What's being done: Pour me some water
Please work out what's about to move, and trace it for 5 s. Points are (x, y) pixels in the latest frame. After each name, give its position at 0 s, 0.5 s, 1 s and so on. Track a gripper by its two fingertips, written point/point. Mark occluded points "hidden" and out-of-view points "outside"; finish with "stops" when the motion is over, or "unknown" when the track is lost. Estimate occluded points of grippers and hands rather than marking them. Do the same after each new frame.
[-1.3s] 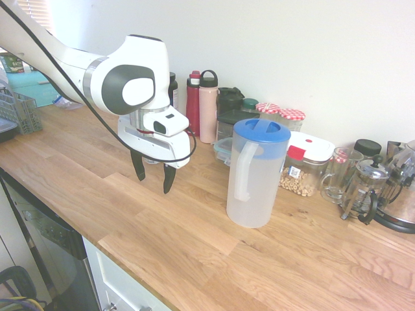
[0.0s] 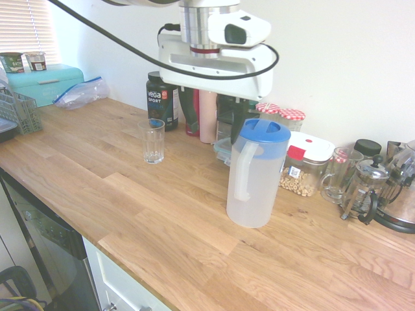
translucent pitcher with blue lid: (255, 172) (255, 172) (255, 172) (255, 172) (255, 172) (249, 165) (231, 144) (213, 124) (186, 131) (157, 140) (159, 141)
gripper: (235, 141)/(200, 131) (260, 156)/(223, 144) (269, 172)/(233, 160) (265, 171)/(234, 161) (256, 168)/(239, 163) (249, 166)/(246, 165) (251, 141)/(248, 140) (211, 112)/(207, 111) (175, 107)/(171, 107) (160, 117)/(157, 118) (167, 115)/(164, 117)

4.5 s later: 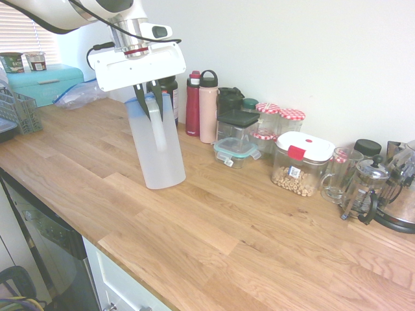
translucent pitcher with blue lid: (156, 141) (160, 141) (165, 139) (170, 139) (171, 139) (173, 132) (191, 126) (228, 135) (253, 150) (259, 162) (260, 166)
gripper: (159, 118)/(156, 119) (168, 115)/(165, 116) (169, 111)/(166, 112) (173, 106)/(170, 108) (173, 108)/(171, 110) (173, 108)/(170, 109) (197, 94)/(194, 96) (239, 131)/(235, 131) (255, 142)/(251, 141) (260, 156)/(256, 155) (258, 164)/(255, 163)

